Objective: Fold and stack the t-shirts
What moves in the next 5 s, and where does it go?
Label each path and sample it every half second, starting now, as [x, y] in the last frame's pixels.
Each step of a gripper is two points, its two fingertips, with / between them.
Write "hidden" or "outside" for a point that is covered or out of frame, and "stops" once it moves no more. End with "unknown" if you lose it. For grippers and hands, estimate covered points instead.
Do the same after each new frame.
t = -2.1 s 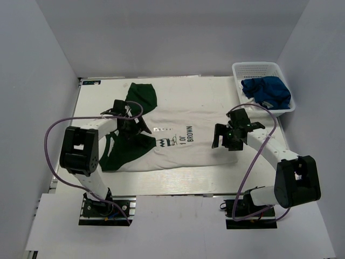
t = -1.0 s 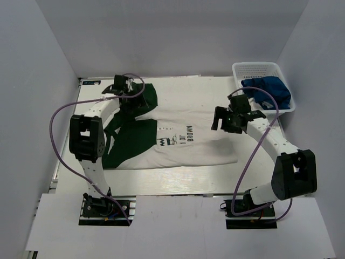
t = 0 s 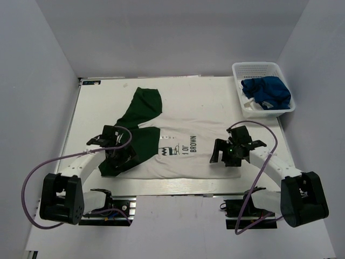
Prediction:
robot's left gripper: [125, 169]/[139, 159] [127, 101]/[141, 94] [132, 89]/[145, 86] [140, 92]/[141, 92] [141, 93]/[141, 93] [140, 88]/[140, 88] [141, 91]/[141, 91] [141, 90]/[141, 90] [140, 90]/[140, 90] [130, 97]/[130, 97] [123, 131]/[123, 131]
robot's right gripper: [211, 162]/[226, 165] [209, 122]/[224, 125] [211, 110]/[227, 113] [217, 113]/[232, 118] [222, 119]/[236, 125] [222, 116]/[236, 123] [222, 116]/[235, 124] [226, 123]/[229, 125] [226, 117]/[226, 117] [231, 115]/[231, 115] [232, 118]/[232, 118]

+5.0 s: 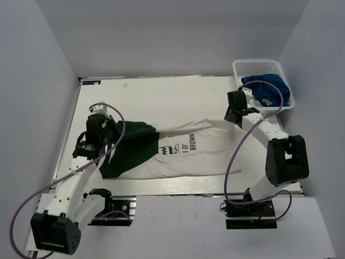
robot's left gripper: [123, 129]/[123, 129] [119, 150]/[119, 150] [112, 172]/[118, 162] [110, 155]/[122, 140] [119, 155]/[132, 143] [125, 159]/[137, 147] [140, 151]/[149, 142] [130, 158]/[143, 150] [123, 158]/[133, 151] [135, 153]/[138, 150] [141, 154]/[141, 154]
robot's right gripper: [232, 118]/[232, 118] [236, 128]/[236, 128] [233, 138]/[243, 142] [217, 130]/[232, 135] [199, 143]/[214, 144] [201, 145]/[215, 146] [201, 145]/[215, 146] [201, 144]/[216, 146] stops

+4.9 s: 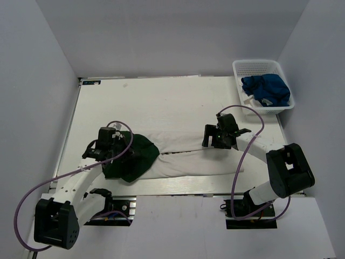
robot's left gripper: [140, 154]/[140, 154] [147, 158]/[147, 158] [154, 170]/[164, 163] [154, 163]/[168, 160] [115, 156]/[129, 144] [119, 160]/[132, 149] [121, 159]/[134, 150] [121, 157]/[133, 148] [127, 153]/[127, 152] [125, 145]/[125, 145] [117, 144]/[117, 144]
robot's right gripper: [203, 145]/[218, 146] [204, 145]/[219, 147] [204, 145]/[219, 147] [196, 139]/[210, 138] [158, 156]/[167, 144] [145, 166]/[150, 153] [164, 166]/[166, 161] [162, 169]/[171, 154] [155, 153]/[160, 148] [159, 149]/[159, 149] [162, 141]/[162, 141]

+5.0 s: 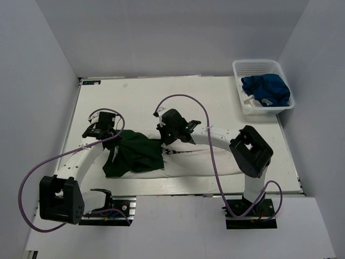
white t-shirt with green sleeves: [171, 154] [171, 154] [171, 154] [171, 155] [171, 156] [171, 156] [170, 142] [174, 136] [166, 126] stops
robot's left gripper: [117, 143]/[117, 143] [110, 148]/[124, 137] [138, 152]/[151, 146] [147, 167]/[159, 161] [140, 147]/[154, 141] [133, 170]/[148, 161] [142, 130]/[156, 123] [149, 120]/[162, 113] [175, 89]/[184, 82] [168, 83]/[178, 76] [140, 91]/[155, 85]
robot's right gripper: [162, 140]/[162, 140] [156, 146]/[167, 138] [177, 136]/[191, 129] [194, 133]/[209, 130] [195, 134]/[210, 132] [197, 142]/[213, 140] [194, 149]/[209, 145] [193, 150]/[208, 146] [161, 172]/[165, 161] [165, 170]/[168, 157] [176, 149]/[189, 140]

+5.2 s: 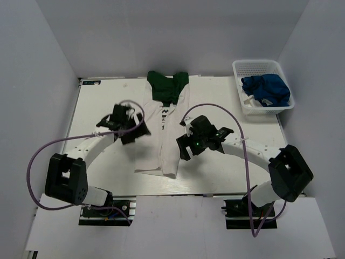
white t-shirt with green sleeves: [164, 124] [164, 124] [164, 124] [164, 124] [165, 112] [165, 107] [165, 104] [165, 104] [165, 104] [168, 103] [170, 102]
robot's left gripper: [136, 140]/[150, 133] [134, 172]/[144, 167] [140, 173]/[140, 173] [141, 171]/[141, 171] [146, 131]/[146, 131] [150, 105]/[150, 105] [153, 103]/[153, 103] [147, 97]/[160, 91] [132, 113]/[147, 107] [126, 129]/[141, 122] [129, 128]/[144, 121]
robot's right gripper: [181, 157]/[193, 149] [172, 170]/[181, 161] [176, 171]/[179, 168] [180, 169]/[180, 169] [174, 134]/[175, 134] [179, 114]/[179, 114] [180, 108]/[180, 108] [176, 106]/[190, 104] [167, 115]/[180, 111] [166, 101]/[179, 102] [173, 96]/[185, 96]

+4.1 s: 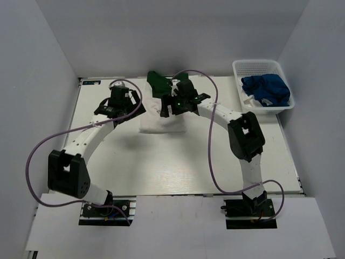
white t-shirt with green sleeves: [165, 104] [168, 103] [171, 102] [174, 101] [175, 105] [176, 113] [173, 127] [170, 123] [168, 116] [165, 110] [163, 108]
robot's left gripper: [128, 117]/[144, 110] [125, 130]/[141, 122] [134, 130]/[149, 123] [148, 135]/[161, 129] [162, 131]/[163, 131] [158, 147]/[158, 147] [153, 138]/[153, 138] [144, 115]/[144, 115] [143, 101]/[143, 101] [139, 97]/[139, 97] [137, 100]/[139, 98]
robot's right gripper: [161, 115]/[174, 111] [172, 97]/[185, 100] [174, 92]/[187, 92] [193, 109]/[207, 112] [196, 122]/[200, 123] [202, 141]/[202, 141] [203, 133]/[203, 133] [192, 111]/[192, 111] [189, 99]/[189, 99] [182, 91]/[182, 91] [173, 88]/[180, 90]

